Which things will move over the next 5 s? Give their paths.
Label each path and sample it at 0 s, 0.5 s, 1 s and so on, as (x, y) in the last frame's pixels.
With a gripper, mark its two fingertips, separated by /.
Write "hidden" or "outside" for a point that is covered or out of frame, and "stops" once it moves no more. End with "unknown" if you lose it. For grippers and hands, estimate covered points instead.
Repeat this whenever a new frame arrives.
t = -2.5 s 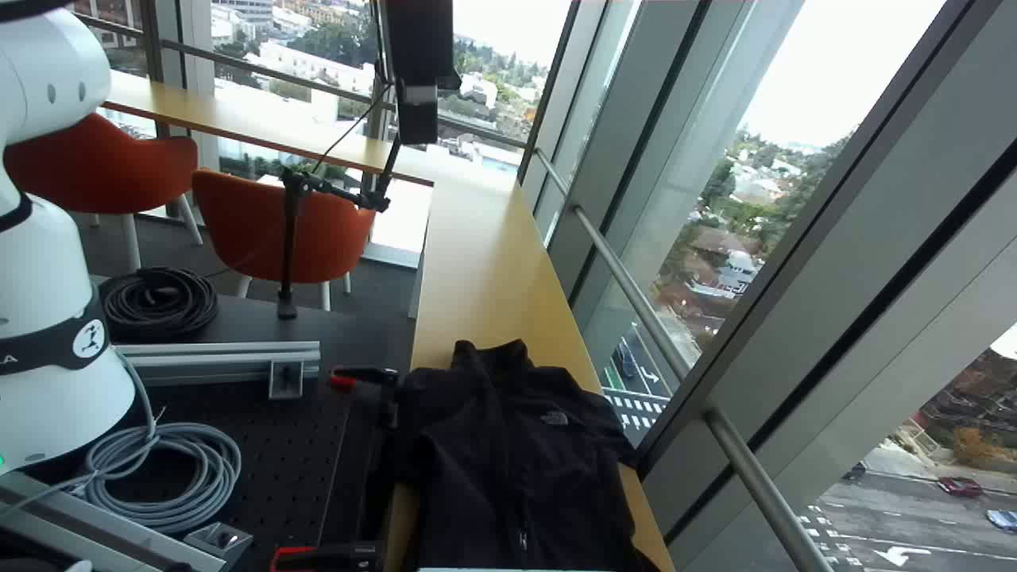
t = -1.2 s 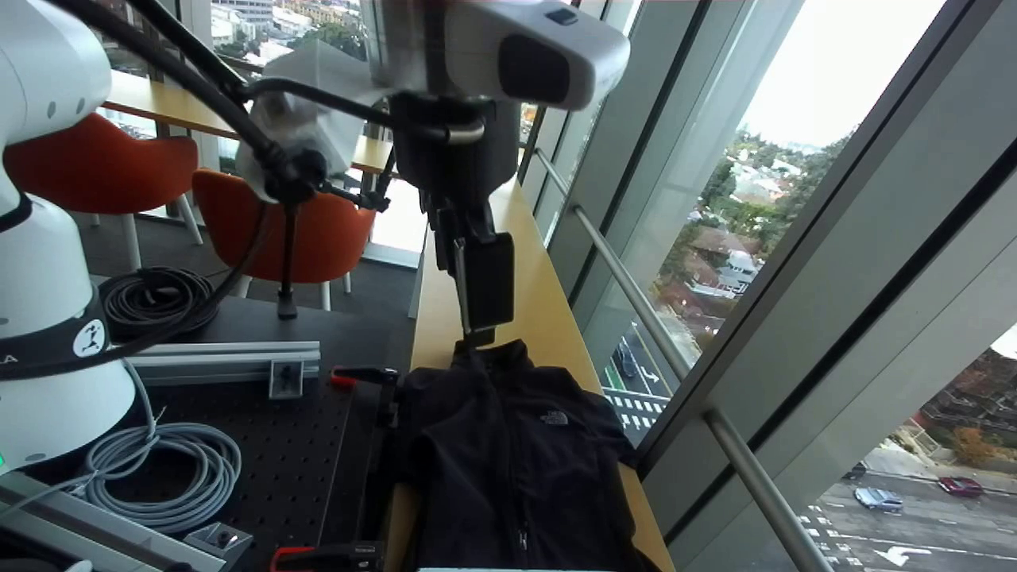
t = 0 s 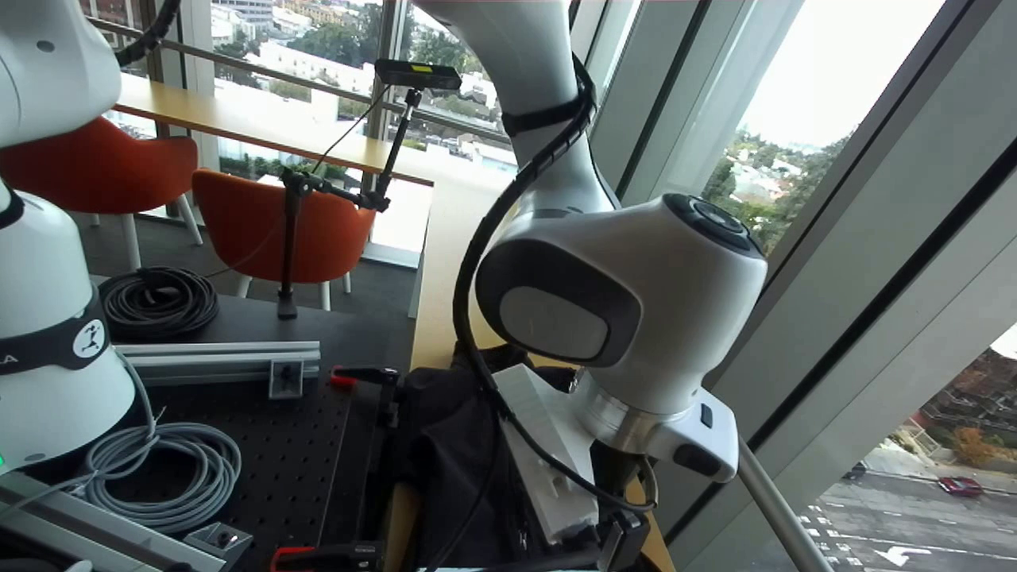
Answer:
gripper: (586, 558)/(548, 479) (602, 559)/(563, 485) outside/(531, 502) outside/(525, 513) (576, 566)/(539, 510) (568, 556)/(532, 506) (572, 558)/(536, 509) (560, 564)/(524, 514) outside/(525, 525) outside/(523, 544) outside/(529, 527)

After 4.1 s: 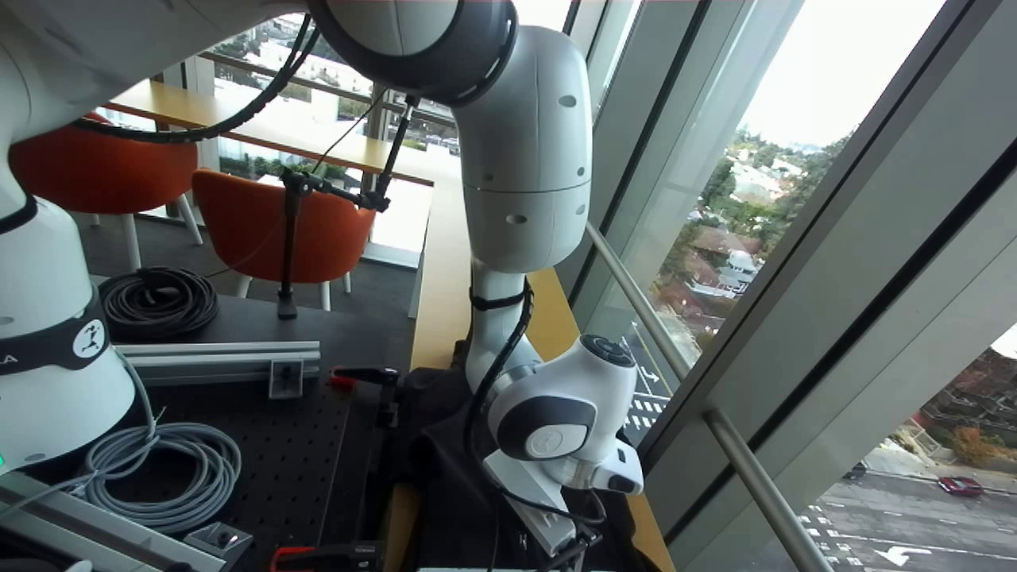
gripper: outside/(525, 527) outside/(523, 545) (573, 567)/(531, 522) (570, 547)/(529, 507) (569, 548)/(528, 507) (562, 554)/(521, 512) outside/(524, 532) outside/(527, 546) outside/(532, 545) (578, 548)/(536, 507) (565, 525)/(527, 486)

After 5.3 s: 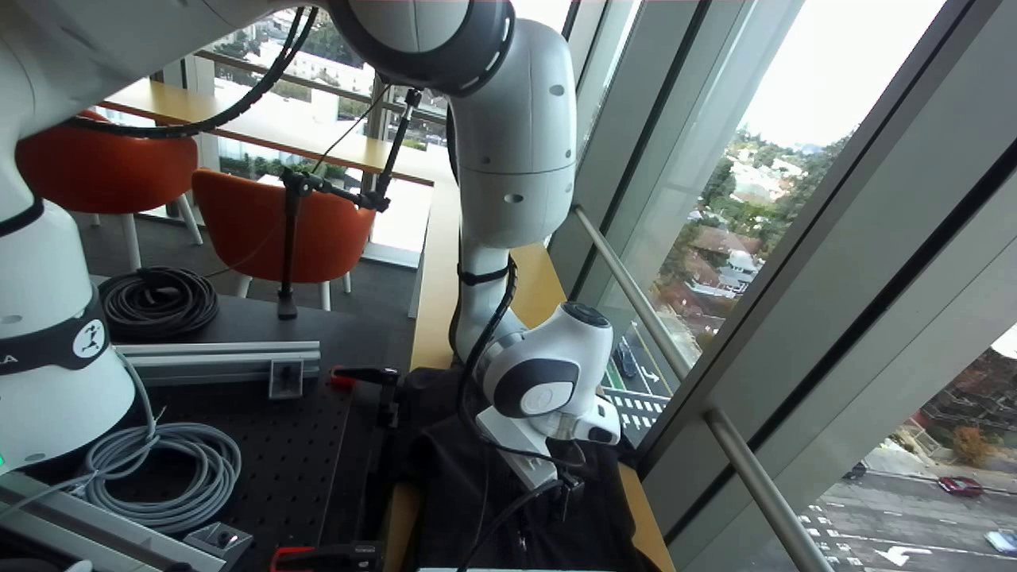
gripper: (551, 521)/(517, 480) (550, 540)/(519, 491) (544, 552)/(517, 497) (543, 544)/(517, 491) (546, 553)/(520, 497) (541, 551)/(521, 508) (531, 536)/(526, 526) (525, 533)/(525, 533) (535, 526)/(534, 525) (540, 520)/(538, 517) (536, 535)/(521, 502)

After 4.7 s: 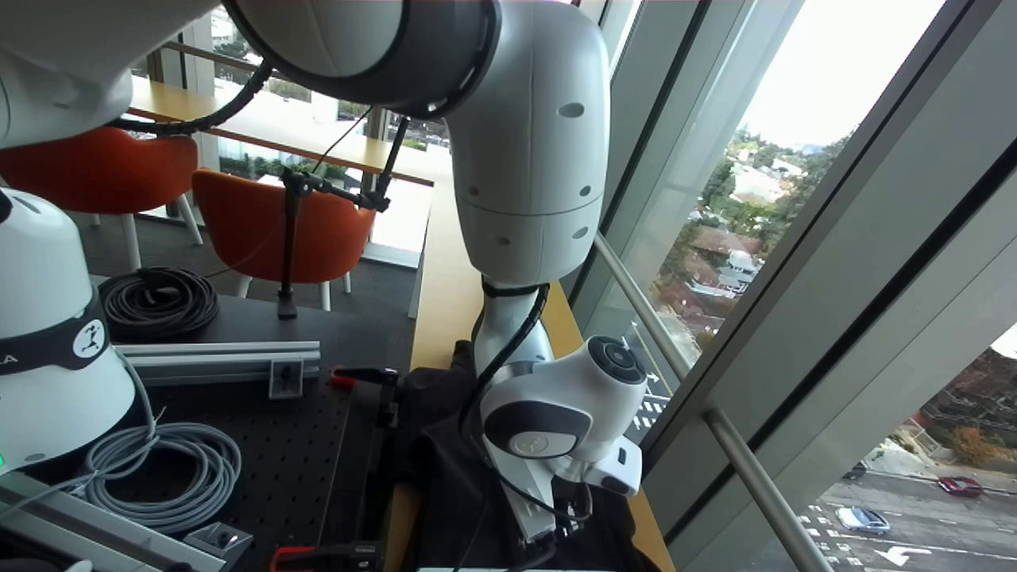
gripper: (540, 525)/(534, 512) (538, 540)/(518, 498) (538, 557)/(519, 512) (527, 553)/(514, 523) (528, 553)/(515, 523) (536, 550)/(522, 521) (531, 547)/(519, 522) (526, 538)/(524, 534) (527, 535)/(524, 530) (534, 523)/(532, 519) (526, 519)/(524, 515)

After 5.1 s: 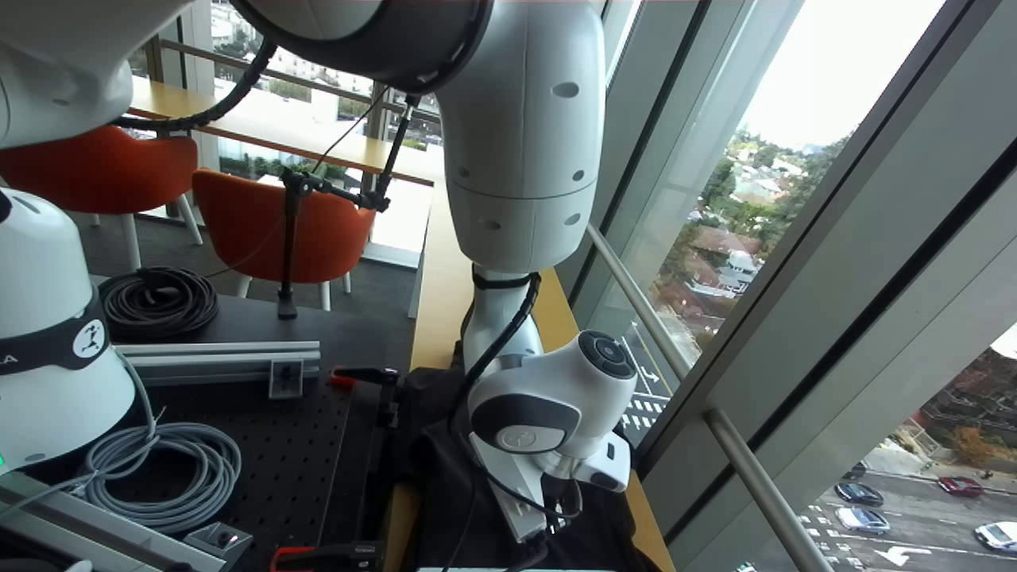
zipper pull: hidden hidden hidden (521, 499) (521, 477) (519, 456) (515, 440) (510, 426) (507, 414) (508, 411) (515, 399)
gripper: (524, 519)/(522, 514) (524, 517)/(521, 513) (524, 500)/(522, 496) (528, 480)/(525, 477) (531, 462)/(528, 459) (528, 445)/(525, 442) (522, 431)/(520, 428) (518, 417)/(515, 415) (514, 407)/(511, 405) (514, 406)/(512, 404) (523, 391)/(520, 389)

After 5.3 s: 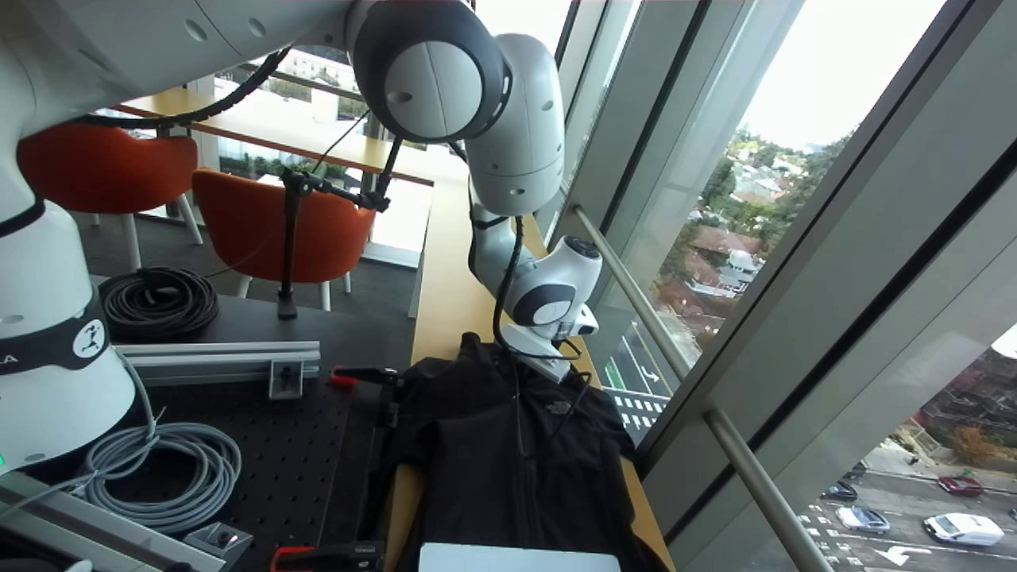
zipper pull: (516, 396) (511, 390) (499, 370) (495, 359) (493, 349) (493, 340) (493, 341) (493, 343) hidden hidden hidden
gripper: (524, 386)/(521, 384) (517, 381)/(514, 379) (509, 367)/(506, 365) (504, 357)/(501, 356) (500, 344)/(497, 343) (495, 339)/(493, 338) (496, 340)/(486, 335) (513, 336)/(484, 324) (520, 353)/(485, 335) (533, 393)/(496, 368) (528, 433)/(488, 404)

